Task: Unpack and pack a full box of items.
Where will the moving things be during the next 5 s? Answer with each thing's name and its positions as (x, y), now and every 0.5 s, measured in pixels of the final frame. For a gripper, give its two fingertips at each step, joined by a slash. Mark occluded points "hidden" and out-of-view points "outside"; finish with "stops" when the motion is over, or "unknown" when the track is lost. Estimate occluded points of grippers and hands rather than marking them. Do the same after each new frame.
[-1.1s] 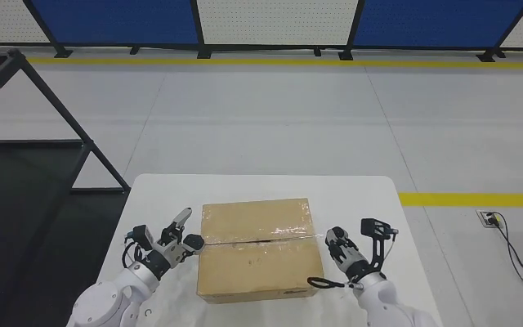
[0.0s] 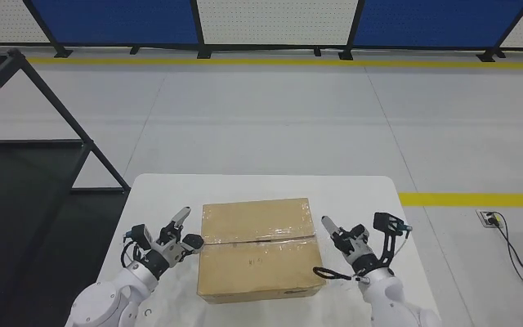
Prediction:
robot's left gripper: (199, 241)/(186, 207) (181, 230)/(155, 197) (176, 231)/(146, 198) (170, 230)/(137, 198) (173, 229)/(140, 198) (174, 229)/(142, 198) (175, 229)/(143, 198) stops
robot's right gripper: (322, 218)/(356, 230) (282, 229)/(320, 222) (275, 228)/(276, 228) (229, 233)/(230, 232) (229, 235)/(230, 235) (247, 231)/(247, 231) (254, 228)/(255, 228) (239, 233)/(239, 233) (251, 235)/(251, 235) (274, 230)/(274, 230) (308, 225)/(308, 226)

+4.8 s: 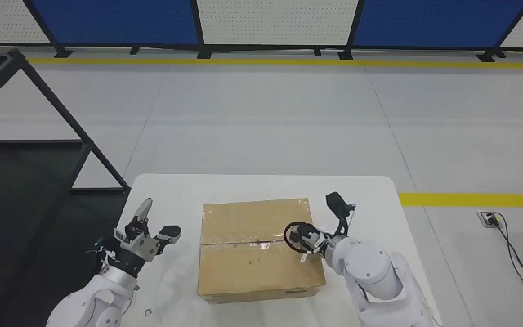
robot's left gripper: (177, 230)/(147, 198) (177, 230)/(147, 198) (177, 230)/(147, 199) (176, 231)/(145, 200) (172, 232)/(141, 202) (171, 234)/(139, 203) (167, 235)/(134, 205) (166, 235)/(132, 206) (173, 234)/(140, 204) stops
robot's right gripper: (293, 227)/(293, 227) (324, 223)/(325, 224) (320, 226)/(320, 227) (322, 219)/(323, 219) (283, 226)/(284, 226) (255, 232)/(256, 233) (219, 234)/(220, 235) (214, 238)/(214, 238) (250, 231)/(250, 231) (287, 225)/(287, 225) (329, 220)/(329, 220)

